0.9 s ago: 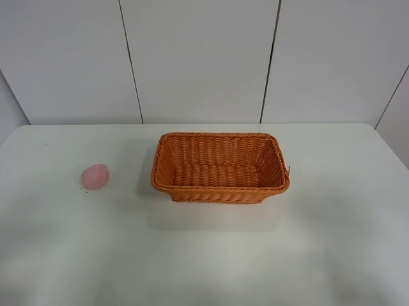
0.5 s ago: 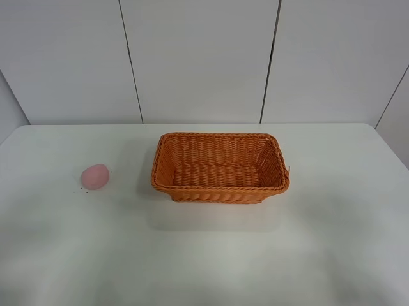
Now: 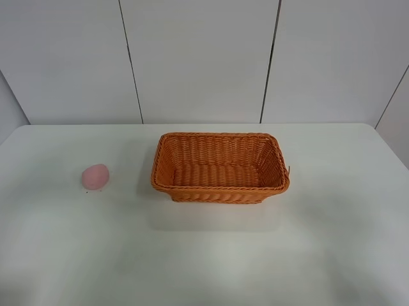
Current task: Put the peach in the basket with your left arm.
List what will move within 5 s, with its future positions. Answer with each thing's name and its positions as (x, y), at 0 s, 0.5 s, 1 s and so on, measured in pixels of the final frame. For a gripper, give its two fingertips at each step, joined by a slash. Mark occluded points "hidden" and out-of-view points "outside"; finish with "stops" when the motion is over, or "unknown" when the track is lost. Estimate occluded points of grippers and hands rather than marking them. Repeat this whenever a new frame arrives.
pink peach: (95, 177) (95, 177) (95, 177) (94, 175) (90, 169) (88, 147) (139, 132) (200, 156) (218, 173) (217, 177) (217, 180)
black robot gripper: outside outside outside (83, 177)/(110, 178) (81, 170)/(95, 172) (80, 146)/(87, 149) (131, 131)/(138, 135) (194, 154)/(200, 159) (196, 153)/(209, 158) (173, 129)/(197, 135) (133, 112)/(164, 116)

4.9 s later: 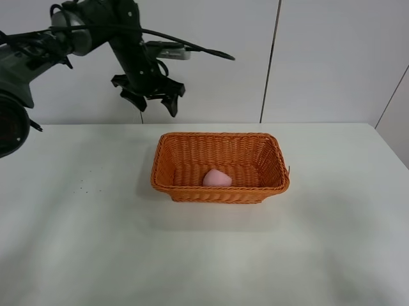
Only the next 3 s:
black robot gripper: (142, 112)/(174, 117) (81, 116)/(113, 116) (48, 133)/(84, 131) (19, 176)/(49, 174) (0, 227)/(13, 225) outside outside

